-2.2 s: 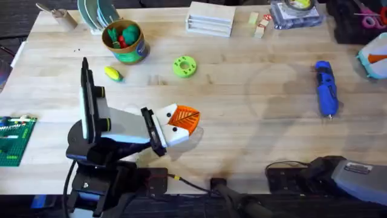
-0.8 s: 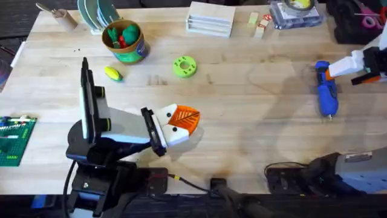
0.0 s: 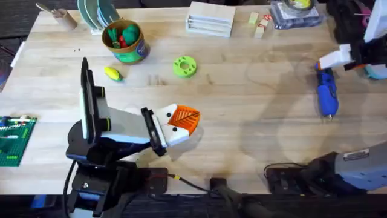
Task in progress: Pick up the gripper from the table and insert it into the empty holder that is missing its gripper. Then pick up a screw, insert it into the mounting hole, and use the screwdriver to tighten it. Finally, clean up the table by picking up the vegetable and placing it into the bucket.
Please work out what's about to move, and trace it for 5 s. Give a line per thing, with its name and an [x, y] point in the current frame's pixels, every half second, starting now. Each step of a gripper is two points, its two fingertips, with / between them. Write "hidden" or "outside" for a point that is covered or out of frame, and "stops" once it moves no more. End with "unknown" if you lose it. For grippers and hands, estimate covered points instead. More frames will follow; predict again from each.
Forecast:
blue electric screwdriver: [327, 89] [327, 89] [327, 89] [327, 89] [326, 89] [326, 89] [326, 89] [349, 65] [369, 70] [379, 69] [350, 50]
right gripper: [316, 67]/[346, 69] [311, 71]/[337, 74] [311, 72]/[336, 76] [311, 74]/[335, 77] [313, 74]/[332, 77] [313, 74]/[332, 77] [312, 74]/[332, 77] [342, 47]/[360, 50] outside outside [363, 17]/[374, 24]

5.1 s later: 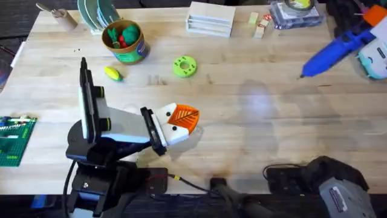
blue electric screwdriver: [345, 47] [291, 25] [204, 25] [177, 47] [173, 52] [168, 56] [169, 48] [170, 38] [167, 48] [164, 58] [166, 52]
right gripper: [363, 17]/[374, 24] [317, 0]/[327, 0] [200, 11]/[206, 0] [163, 46]/[174, 27] [159, 48]/[170, 31] [155, 49]/[165, 36] [155, 40]/[166, 26] [157, 28]/[167, 13] [154, 39]/[164, 25] [151, 50]/[161, 36] [153, 44]/[163, 30]

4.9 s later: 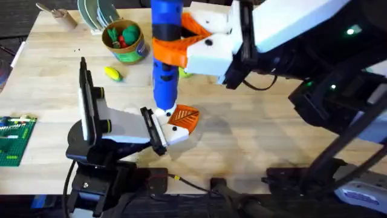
blue electric screwdriver: [166, 52] [168, 50] [168, 52] [173, 45] [191, 20] [214, 37] [236, 54] [250, 63] stops
left gripper: [198, 110]/[200, 112] [198, 110]/[200, 112] [198, 111]/[200, 113] [199, 111]/[200, 113] [198, 110]/[200, 112] [198, 110]/[200, 112] [198, 110]/[200, 112] [198, 110]/[200, 112] [198, 110]/[200, 112] [195, 105]/[203, 119] [193, 100]/[206, 126]
right gripper: [152, 44]/[163, 31] [155, 41]/[165, 27] [155, 44]/[165, 31] [161, 35]/[171, 24] [182, 9]/[191, 4] [203, 33]/[208, 24] [224, 56]/[226, 44] [235, 81]/[236, 45] [226, 74]/[230, 44] [224, 52]/[233, 40] [223, 48]/[233, 40]

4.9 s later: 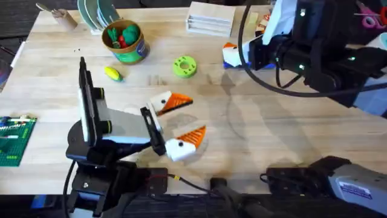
left gripper: [193, 101]/[206, 125] [191, 96]/[208, 129] [168, 79]/[195, 100] [115, 65]/[157, 75] [70, 54]/[125, 56] [76, 58]/[123, 57] [77, 68]/[116, 56] [89, 78]/[123, 64] [96, 80]/[126, 66] [96, 80]/[124, 67] [101, 79]/[120, 70]

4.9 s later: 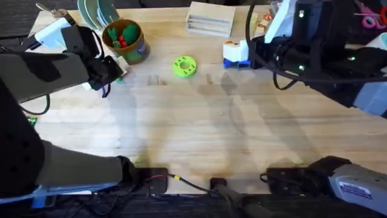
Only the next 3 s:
yellow toy corn: [113, 74] [111, 74] [103, 50] [96, 27] [107, 33] [116, 40] hidden
left gripper: [99, 80]/[122, 70] [107, 76]/[115, 72] [99, 53]/[108, 49] [91, 30]/[101, 25] [102, 35]/[112, 30] [100, 43]/[123, 30] [101, 41]/[139, 31]

